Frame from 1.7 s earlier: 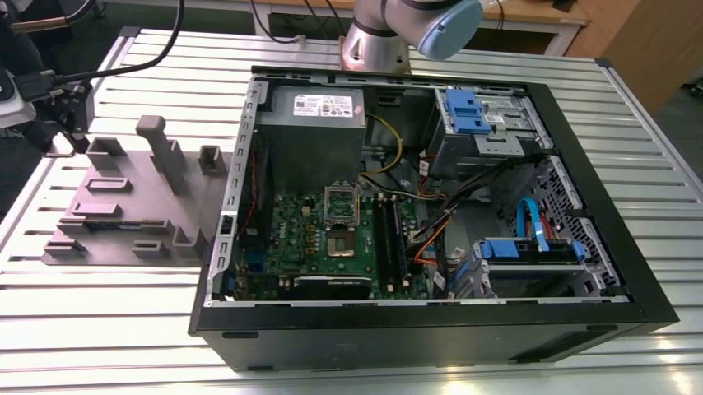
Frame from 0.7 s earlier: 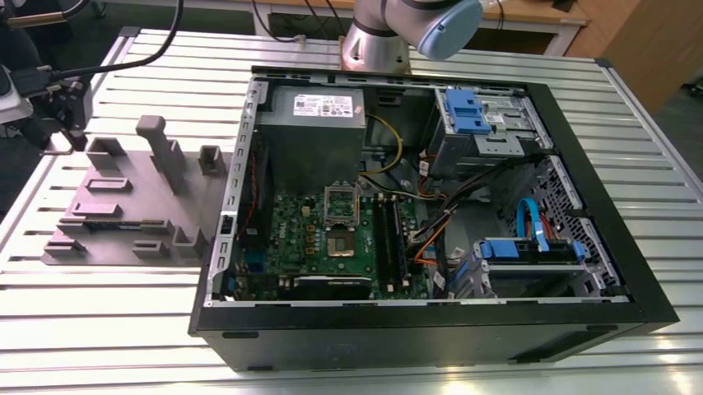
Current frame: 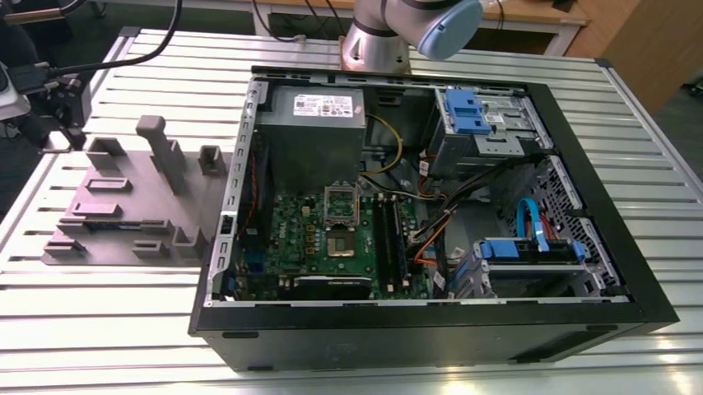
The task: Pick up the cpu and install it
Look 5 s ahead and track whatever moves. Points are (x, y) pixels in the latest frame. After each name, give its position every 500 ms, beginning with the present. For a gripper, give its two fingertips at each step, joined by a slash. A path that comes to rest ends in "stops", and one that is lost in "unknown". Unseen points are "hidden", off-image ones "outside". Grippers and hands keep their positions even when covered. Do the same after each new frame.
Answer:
small square CPU chip: (56, 150) (55, 150) (55, 149) (54, 148) (52, 146) (49, 144) (49, 143) stops
gripper: (81, 148)/(48, 147) (80, 147)/(47, 146) (80, 147)/(47, 146) (79, 146)/(46, 145) (78, 144)/(44, 143) (76, 142)/(42, 141) (76, 141)/(42, 140) stops

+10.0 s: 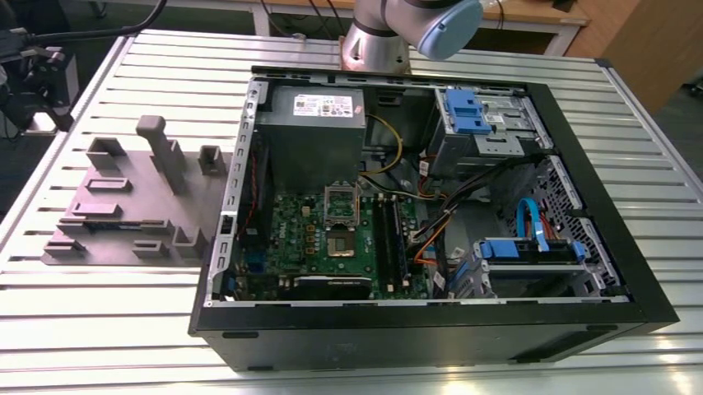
small square CPU chip: (40, 132) (40, 131) (40, 129) (38, 128) (37, 127) (36, 126) (35, 125) (35, 125) (34, 124) stops
gripper: (67, 130)/(32, 129) (66, 129)/(31, 128) (66, 128)/(31, 127) (65, 127)/(30, 126) (64, 126)/(29, 125) (63, 124)/(27, 123) (63, 124)/(27, 123) (62, 123)/(27, 122) (61, 122)/(25, 121) stops

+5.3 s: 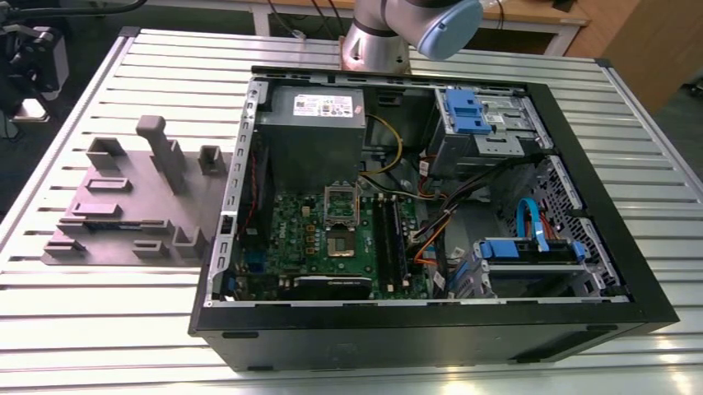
small square CPU chip: (30, 118) (28, 116) (27, 114) (26, 112) (25, 111) (22, 109) (20, 105) (17, 101) (14, 97) (11, 95) (9, 92)
gripper: (57, 117)/(21, 116) (56, 116)/(20, 114) (55, 114)/(18, 112) (54, 113)/(17, 111) (53, 112)/(16, 110) (52, 109)/(14, 108) (48, 104)/(10, 103) (44, 99)/(6, 98) (43, 98)/(4, 96) (39, 95)/(1, 92) (36, 91)/outside

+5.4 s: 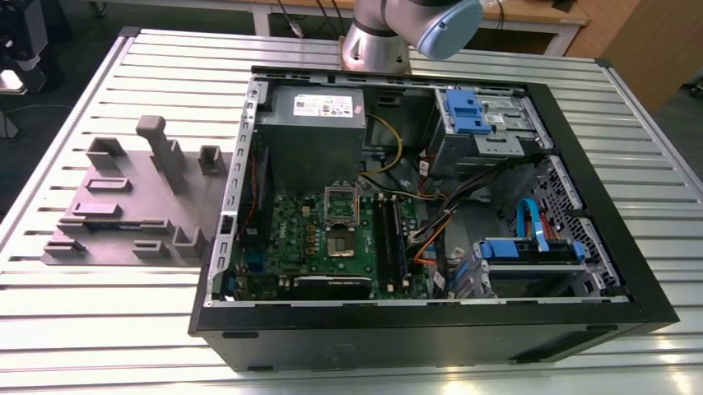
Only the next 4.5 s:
small square CPU chip: (8, 90) (9, 90) (11, 90) (13, 90) (15, 90) (16, 90) (18, 90) (20, 90) stops
gripper: (36, 91)/outside (38, 91)/outside (39, 91)/(1, 88) (41, 91)/(2, 88) (43, 91)/(4, 88) (44, 91)/(6, 88) (46, 91)/(8, 88) (49, 91)/(10, 88) (51, 91)/(13, 88) (54, 91)/(16, 88)

